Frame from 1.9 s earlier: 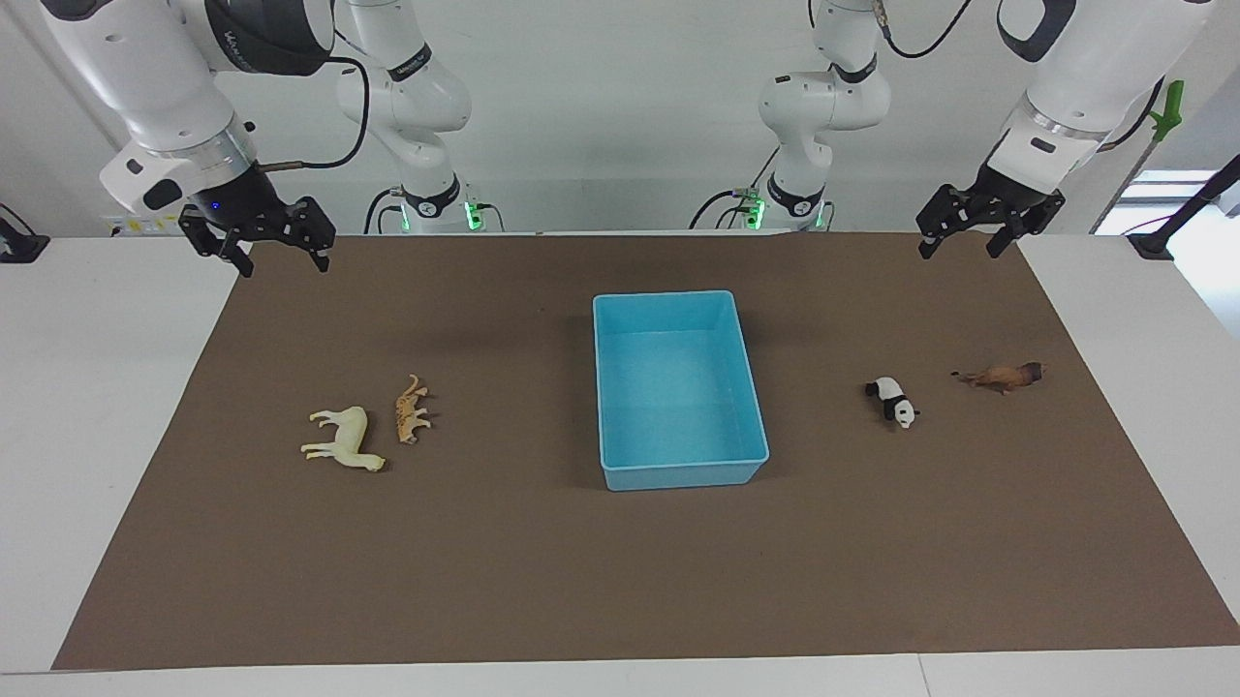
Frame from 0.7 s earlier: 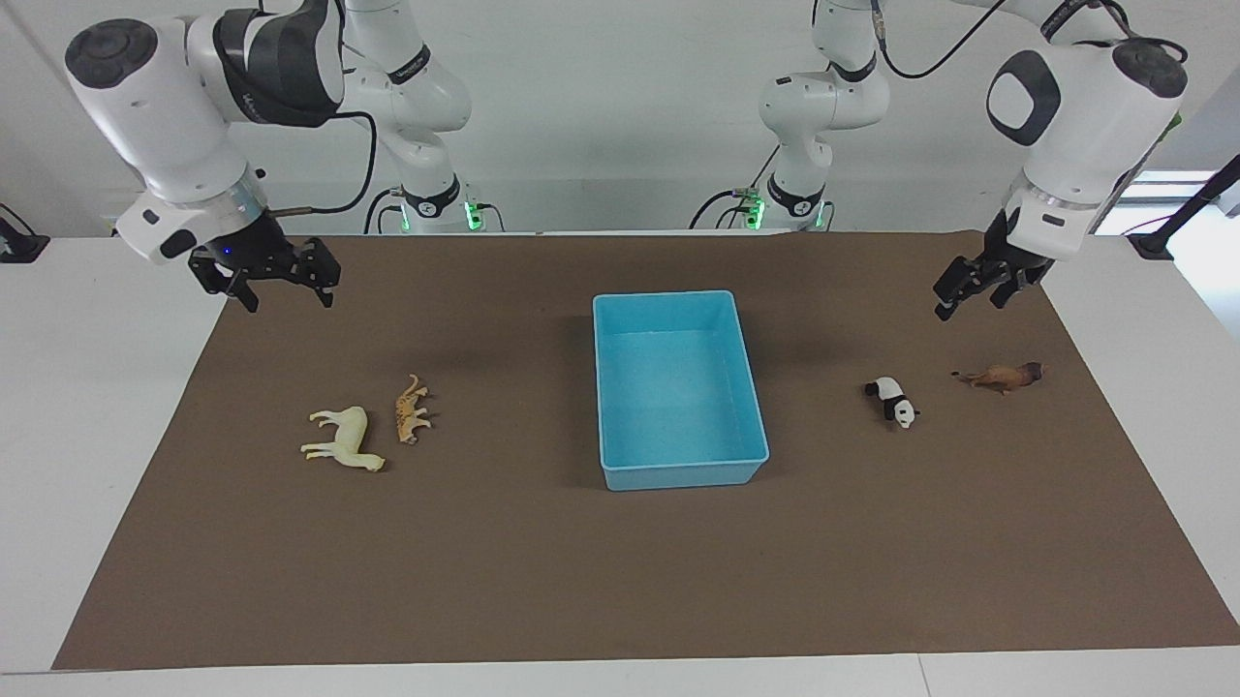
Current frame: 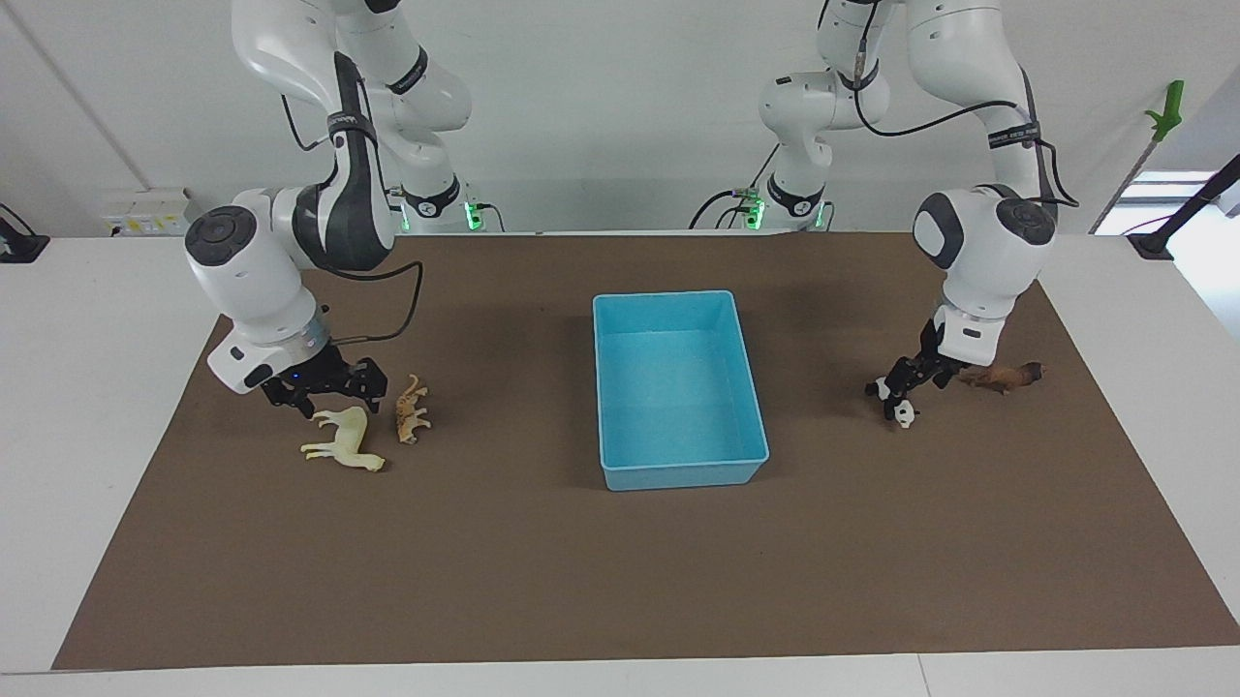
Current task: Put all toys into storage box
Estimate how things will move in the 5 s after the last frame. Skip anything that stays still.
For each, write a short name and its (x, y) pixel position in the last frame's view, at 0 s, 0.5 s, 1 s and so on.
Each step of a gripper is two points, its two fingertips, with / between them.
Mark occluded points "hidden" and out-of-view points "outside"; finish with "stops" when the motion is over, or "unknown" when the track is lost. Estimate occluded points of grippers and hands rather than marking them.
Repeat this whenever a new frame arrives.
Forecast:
cream toy horse: (345, 440) (345, 440) (345, 440) (341, 443) (326, 445) (318, 444) (316, 442) (340, 434) (448, 399) (564, 364) (631, 362)
toy panda: (891, 401) (891, 401) (891, 401) (892, 390) (792, 358) (704, 350) (697, 354) (691, 360) stops
robot's left gripper: (897, 402)/(938, 386) (878, 402)/(918, 386) (870, 408)/(895, 398) (882, 397)/(897, 390) (772, 361)/(785, 349) (676, 352)/(690, 342) (680, 357)/(695, 345) (678, 357)/(712, 329) (845, 355)/(875, 321) (999, 344)/(1016, 307) (1046, 355)/(1035, 312)
robot's right gripper: (311, 414)/(372, 409) (316, 417)/(374, 414) (323, 426)/(378, 427) (331, 430)/(370, 431) (326, 431)/(354, 432) (316, 428)/(345, 428) (317, 425)/(346, 426) (341, 416)/(372, 419) (431, 387)/(461, 394) (569, 344)/(599, 349) (621, 354)/(650, 358)

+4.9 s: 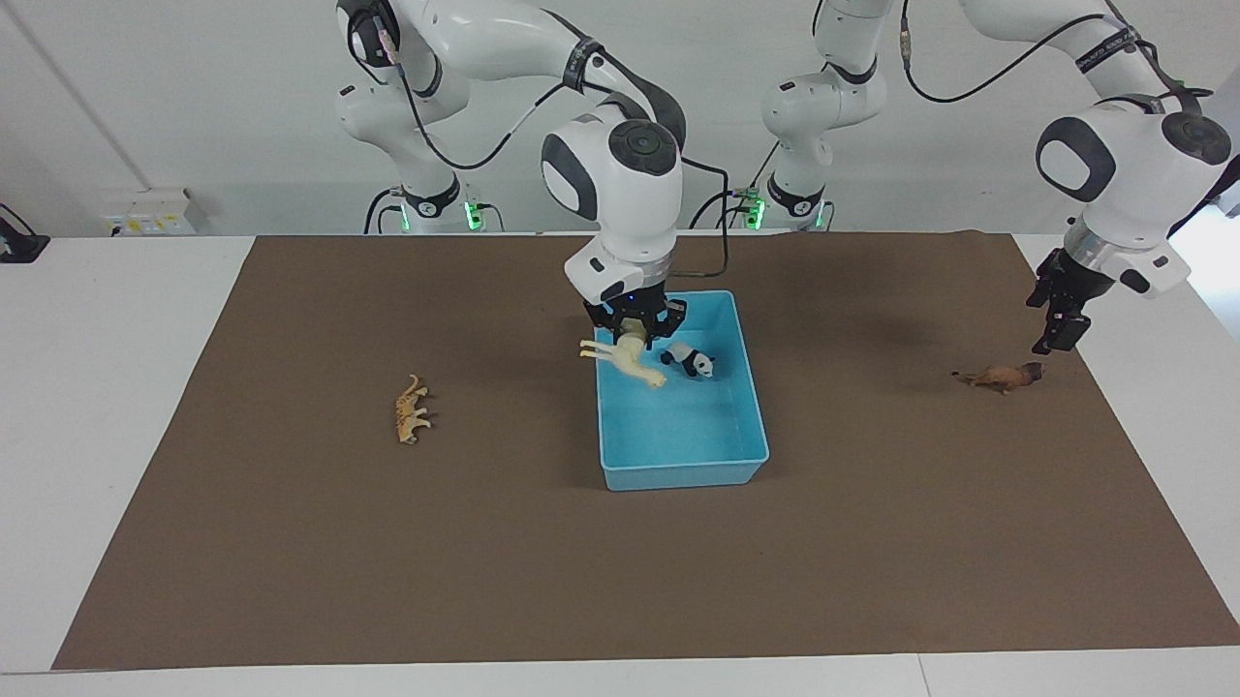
cream toy horse: (626, 356) (646, 376) (653, 395) (653, 403) stops
brown toy lion: (1004, 378) (1004, 378) (1004, 378) (1004, 378) (1004, 378) (969, 363) (919, 345) (759, 305) (712, 327) (704, 356) (713, 422)
robot's left gripper: (1042, 350)/(1035, 307) (1044, 378)/(1032, 336) (1031, 391)/(1018, 352) (1009, 400)/(998, 361) (1005, 397)/(999, 374) (1009, 383)/(1008, 378) (908, 364)/(908, 364) (734, 320)/(734, 320) (701, 351)/(701, 351) (699, 368)/(703, 349) (702, 371)/(711, 333)
robot's right gripper: (617, 342)/(646, 347) (641, 362)/(669, 366) (644, 382)/(672, 385) (645, 391)/(672, 394) (628, 386)/(681, 393) (558, 382)/(619, 388) (432, 403)/(495, 400) (391, 405)/(450, 402) (369, 407)/(425, 407) stops

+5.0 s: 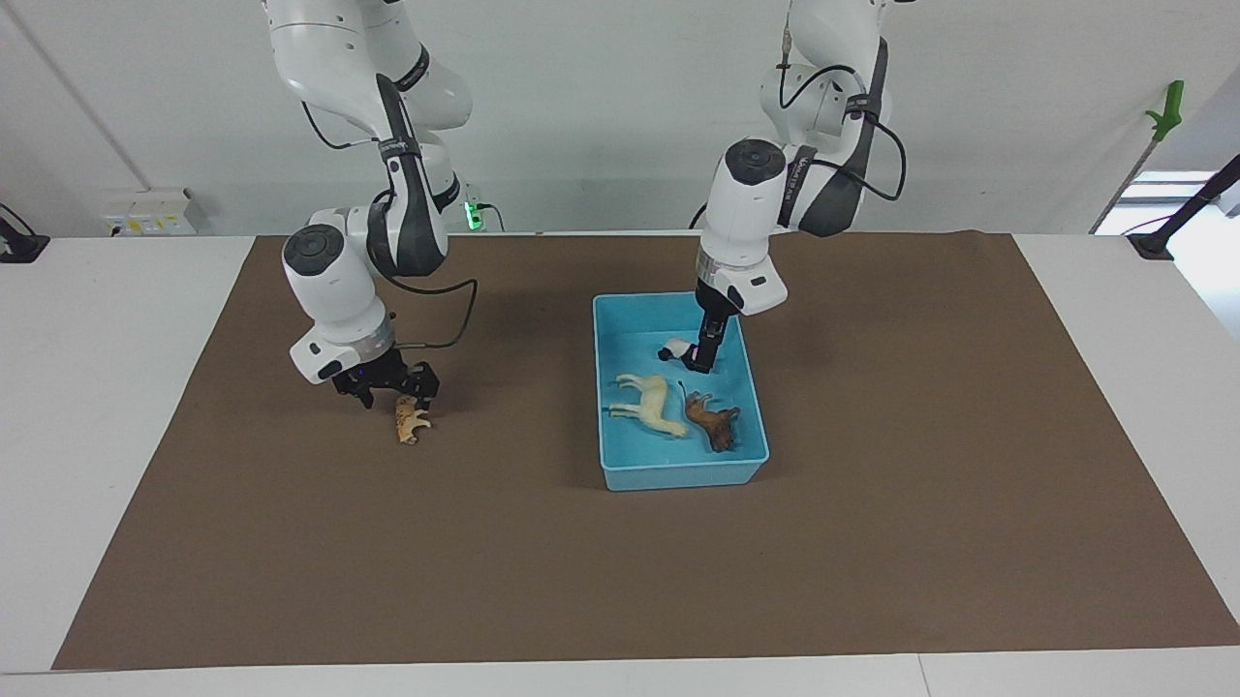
orange toy tiger: (411, 410) (411, 410) (411, 410) (411, 410) (410, 411) (406, 412) (402, 411) (456, 374) (584, 369) (668, 391) (689, 412)
robot's left gripper: (702, 371)/(711, 333) (822, 342)/(837, 301) (959, 267)/(998, 239) (941, 269)/(996, 255) (926, 278)/(984, 268) (915, 277)/(976, 271) (925, 267)/(990, 266) stops
robot's right gripper: (371, 406)/(423, 408) (378, 409)/(429, 410) (382, 412)/(427, 413) (391, 411)/(442, 411) (392, 413)/(439, 412) (397, 417)/(421, 416) (396, 411)/(410, 410) (442, 372)/(457, 374) (598, 338)/(613, 340) (659, 398)/(674, 399) (687, 400)/(701, 400)

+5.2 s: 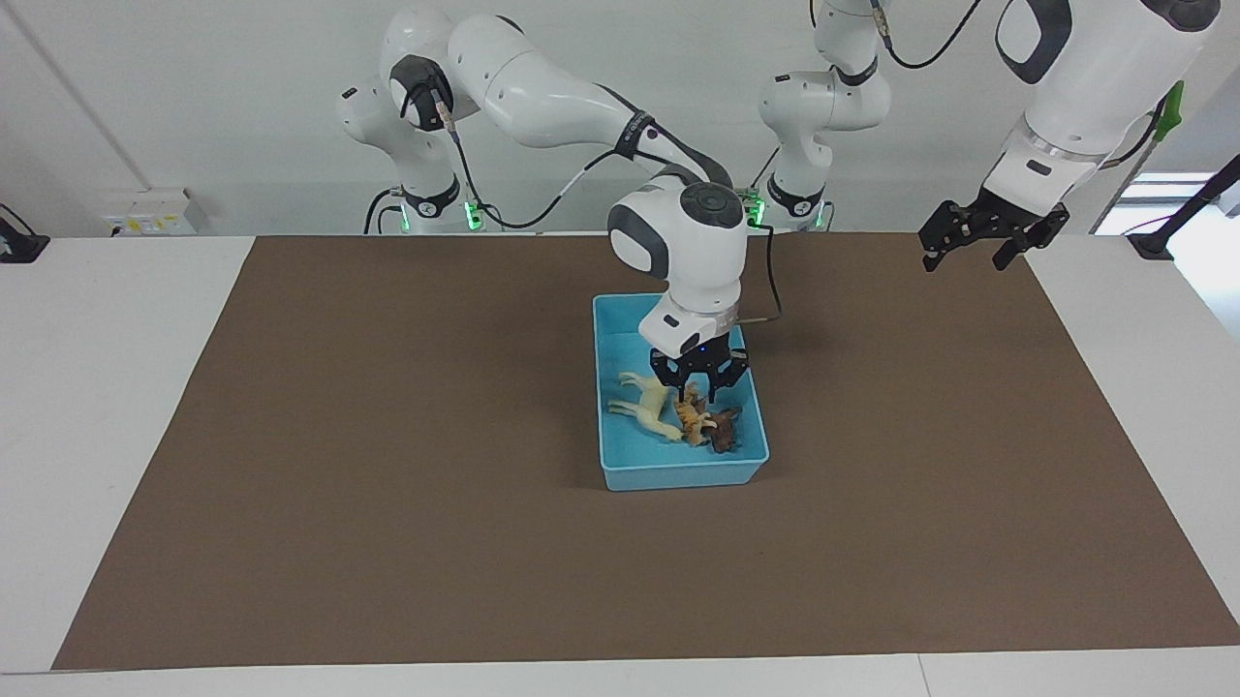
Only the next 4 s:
robot's right gripper: (682, 400)/(708, 401) (662, 407)/(703, 409) (552, 386)/(617, 391) (355, 313)/(431, 315) (256, 247)/(336, 246) (261, 283)/(332, 283) stops

